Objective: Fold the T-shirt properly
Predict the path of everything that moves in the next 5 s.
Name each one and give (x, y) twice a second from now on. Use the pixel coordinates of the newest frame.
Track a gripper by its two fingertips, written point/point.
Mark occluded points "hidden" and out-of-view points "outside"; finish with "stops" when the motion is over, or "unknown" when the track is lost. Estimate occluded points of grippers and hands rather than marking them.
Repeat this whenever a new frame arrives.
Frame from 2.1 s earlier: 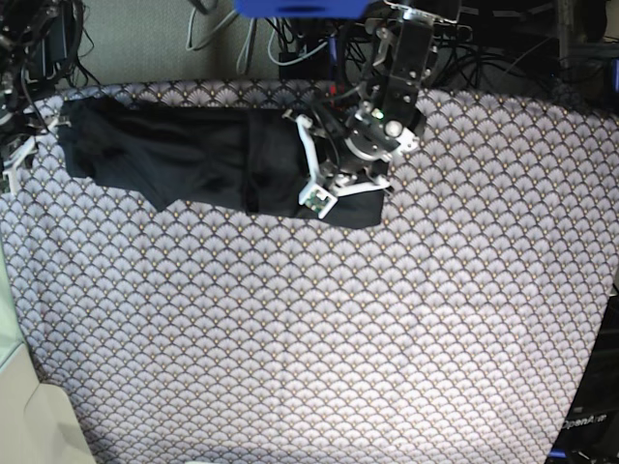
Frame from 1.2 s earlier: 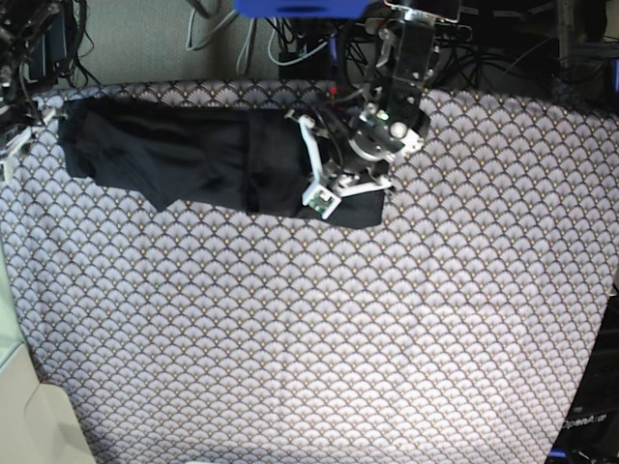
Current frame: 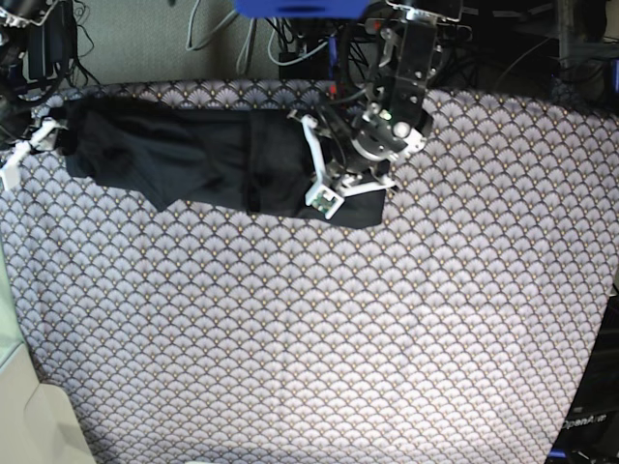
black T-shirt: (226, 161) (226, 161) (226, 161) (226, 161) (226, 161) (226, 161) (226, 161) (226, 161) (228, 161) (235, 162) (247, 164)
robot's left gripper: (314, 174)/(314, 174) (314, 174)/(314, 174) (314, 174)/(314, 174) (314, 174)/(313, 174) (314, 174)/(313, 174) (313, 174)/(313, 174) (313, 174)/(313, 174) (314, 174)/(313, 174) (314, 174)/(314, 173) (318, 176)/(318, 176) (355, 196)/(355, 196)
robot's right gripper: (73, 148)/(47, 148) (99, 148)/(72, 151) (91, 154)/(63, 157) (82, 163)/(56, 167) (88, 165)/(61, 171) (90, 149)/(63, 153) (91, 148)/(64, 151) (91, 150)/(64, 153) (91, 153)/(69, 153) (88, 150)/(86, 150) (100, 163)/(97, 165)

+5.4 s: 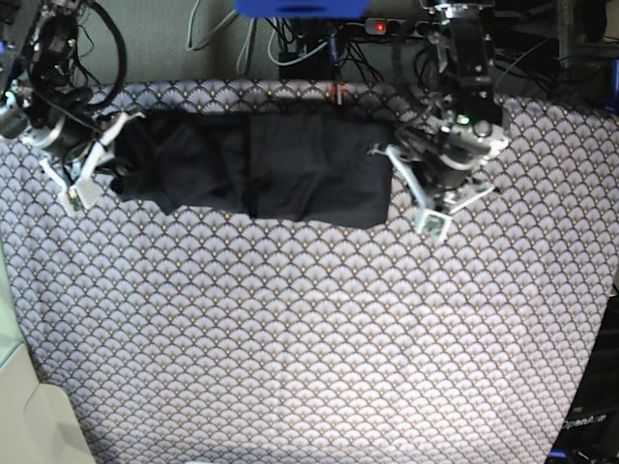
black T-shirt: (256, 165) (271, 167) (304, 172) stops
robot's left gripper: (412, 202)/(412, 202) (443, 200)/(443, 199) (455, 201)/(455, 201) (475, 199)/(474, 199) (477, 199)/(477, 199) (470, 187)/(470, 186) (418, 227)/(418, 227) (386, 204)/(359, 187) (406, 197)/(379, 185) (385, 181)/(361, 171) (356, 179)/(333, 169)
robot's right gripper: (137, 168)/(134, 170) (176, 193)/(173, 195) (267, 206)/(264, 209) (330, 195)/(328, 198) (330, 198)/(317, 213) (317, 200)/(305, 216) (240, 175)/(235, 183) (215, 178)/(209, 184) stops

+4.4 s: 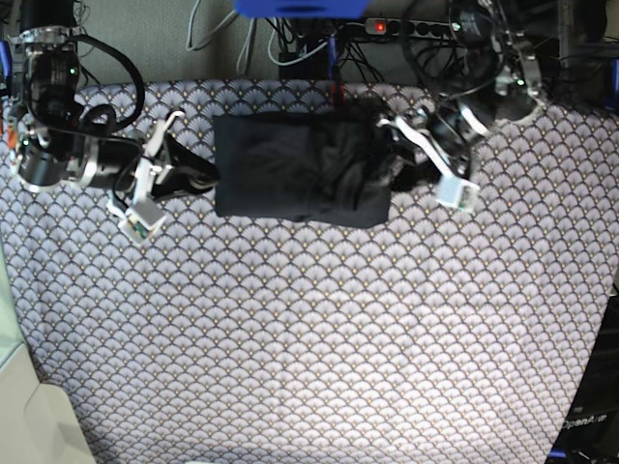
black T-shirt: (305, 168) (305, 168) (305, 168) (307, 169) (319, 170) (326, 171) stops
robot's left gripper: (388, 187)/(363, 177) (360, 184)/(337, 173) (347, 175)/(339, 171) (379, 196)/(375, 194) (401, 186)/(396, 185) stops
robot's right gripper: (216, 178)/(211, 185) (216, 179)/(211, 186) (216, 179)/(211, 186) (216, 178)/(211, 185) (221, 179)/(216, 185) (247, 186)/(242, 192) (287, 170)/(283, 175) (276, 165)/(272, 168) (288, 155)/(284, 160) (275, 137)/(271, 141) (268, 127)/(264, 131)

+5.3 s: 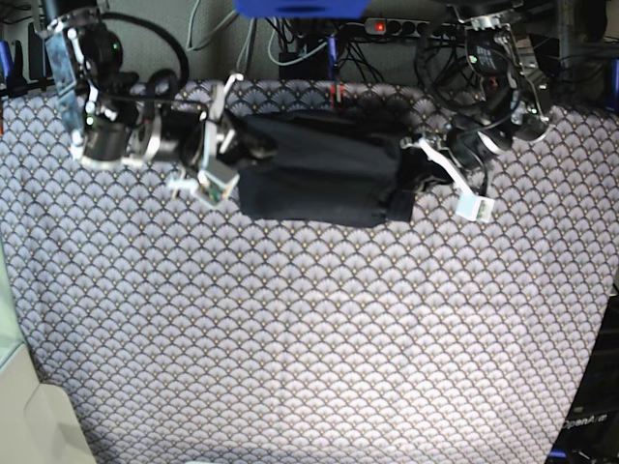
black T-shirt: (325, 170) (326, 170) (326, 170) (326, 170) (329, 171) (329, 171) (327, 172) (311, 186) (296, 199) stops
robot's left gripper: (403, 188)/(399, 186) (403, 187)/(399, 186) (405, 191)/(400, 190) (412, 198)/(402, 195) (440, 213)/(423, 209) (442, 135)/(442, 135) (378, 121)/(378, 121) (359, 164)/(359, 164) (303, 270)/(303, 270) (361, 208)/(361, 208) (334, 257)/(314, 244)
robot's right gripper: (272, 150)/(269, 155) (256, 207)/(253, 211) (266, 192)/(262, 195) (240, 193)/(237, 196) (234, 195)/(231, 199) (213, 223)/(210, 227) (221, 235)/(218, 239) (254, 183)/(251, 187) (253, 130)/(250, 133) (205, 163)/(202, 167) (195, 176)/(192, 179)

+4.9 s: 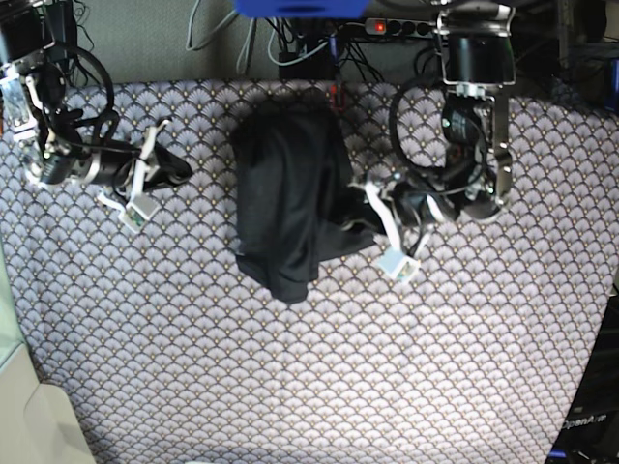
robot's left gripper: (340, 228)/(327, 220) (327, 270)/(308, 260) (314, 263)/(293, 258) (332, 267)/(311, 269) (309, 263)/(284, 262) (301, 261)/(290, 261) (319, 260)/(316, 260) (344, 239)/(341, 239) (368, 247)/(360, 249) (360, 261)/(339, 265) (342, 255)/(318, 261)

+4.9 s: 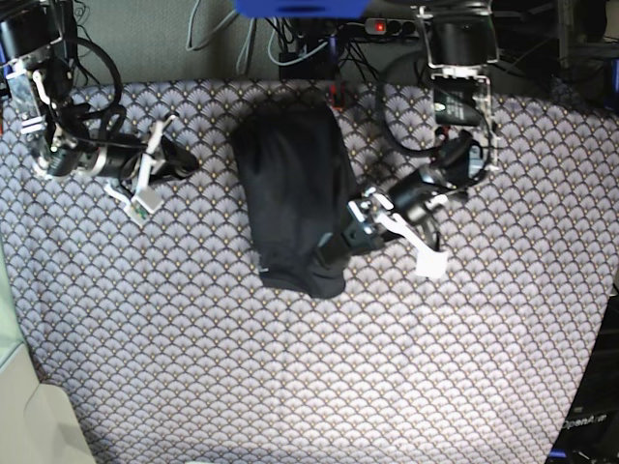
black T-shirt: (297, 201) (294, 201) (300, 199) (303, 196) (306, 193) stops
robot's left gripper: (345, 256)/(321, 261) (330, 261)/(317, 263) (337, 250)/(335, 250) (364, 233)/(363, 234) (368, 217)/(358, 221) (378, 233)/(358, 236) (387, 220)/(367, 224) (355, 241)/(333, 246) (341, 257)/(319, 263) (425, 242)/(404, 241) (461, 121)/(461, 121)
robot's right gripper: (197, 167)/(194, 171) (197, 168)/(194, 172) (197, 168)/(194, 171) (197, 167)/(193, 170) (197, 166)/(194, 170) (201, 158)/(197, 161) (207, 152)/(204, 156) (238, 150)/(234, 154) (268, 127)/(265, 131) (180, 156)/(176, 160) (89, 89)/(88, 89)

